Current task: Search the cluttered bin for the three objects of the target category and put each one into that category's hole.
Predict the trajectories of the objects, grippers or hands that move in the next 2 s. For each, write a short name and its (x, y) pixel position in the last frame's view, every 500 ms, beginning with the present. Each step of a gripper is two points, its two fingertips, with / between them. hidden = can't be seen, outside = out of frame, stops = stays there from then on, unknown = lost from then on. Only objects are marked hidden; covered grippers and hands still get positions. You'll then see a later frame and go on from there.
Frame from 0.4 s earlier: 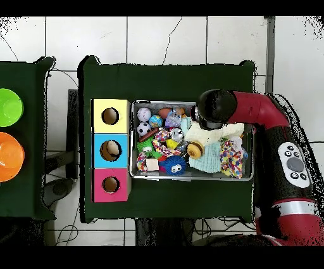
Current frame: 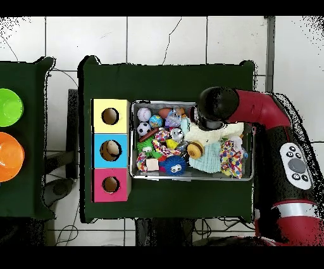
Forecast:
robot gripper: (201, 121)/(209, 121) (208, 114)/(217, 114) (212, 108)/(222, 108) (186, 109)/(196, 109) (146, 121)/(155, 121)

